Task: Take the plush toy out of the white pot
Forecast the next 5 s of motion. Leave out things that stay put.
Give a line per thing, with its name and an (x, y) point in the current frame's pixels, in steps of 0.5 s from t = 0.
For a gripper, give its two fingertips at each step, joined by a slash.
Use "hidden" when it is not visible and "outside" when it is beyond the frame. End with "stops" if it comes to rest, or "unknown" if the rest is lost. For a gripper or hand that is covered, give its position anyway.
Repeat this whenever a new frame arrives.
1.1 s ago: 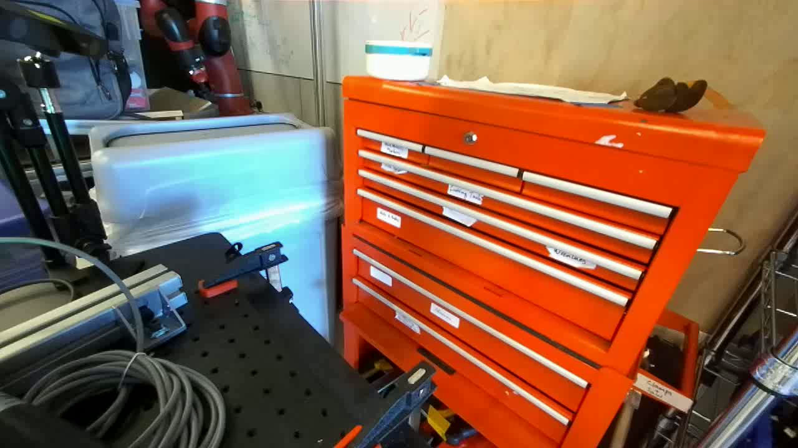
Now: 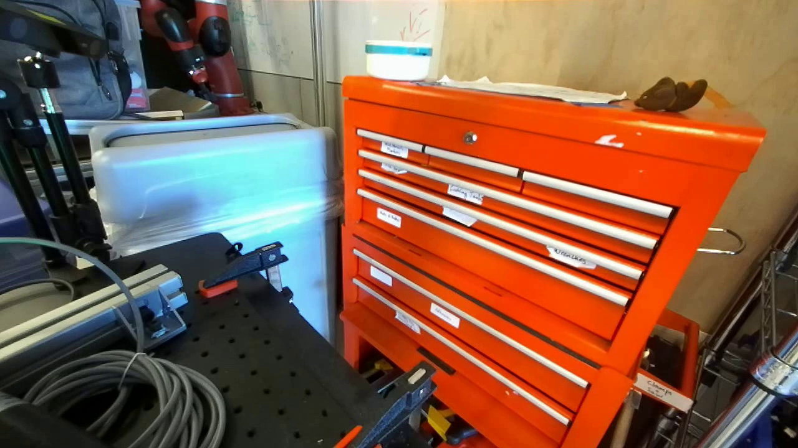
black robot gripper: outside outside outside outside outside outside (380, 29)/(418, 32) (389, 43)/(409, 44) (391, 51)/(406, 51) (380, 56)/(415, 56) (378, 57)/(413, 57)

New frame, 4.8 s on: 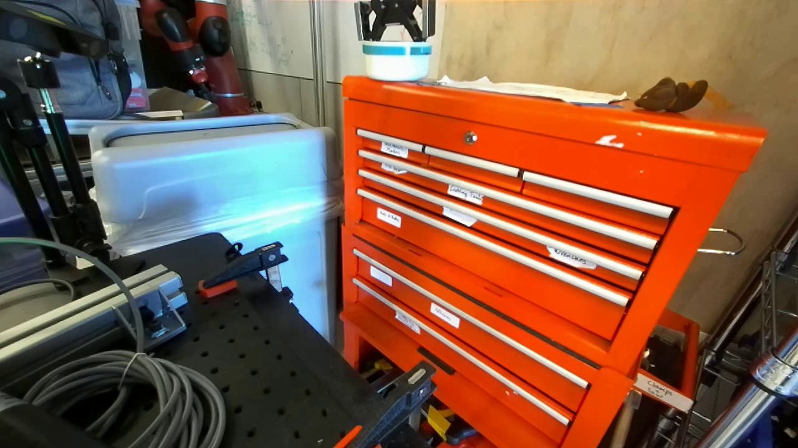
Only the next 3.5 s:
white plush toy: hidden hidden hidden hidden hidden (582, 39) (574, 57) (566, 76)
white pot with teal band: (397, 61) (406, 61) (410, 62) stops
black robot gripper: (373, 59)/(420, 59) (386, 55)/(403, 55) (410, 30)/(419, 30) outside outside (576, 29)/(590, 27) (563, 45)/(583, 43) (551, 61)/(577, 58)

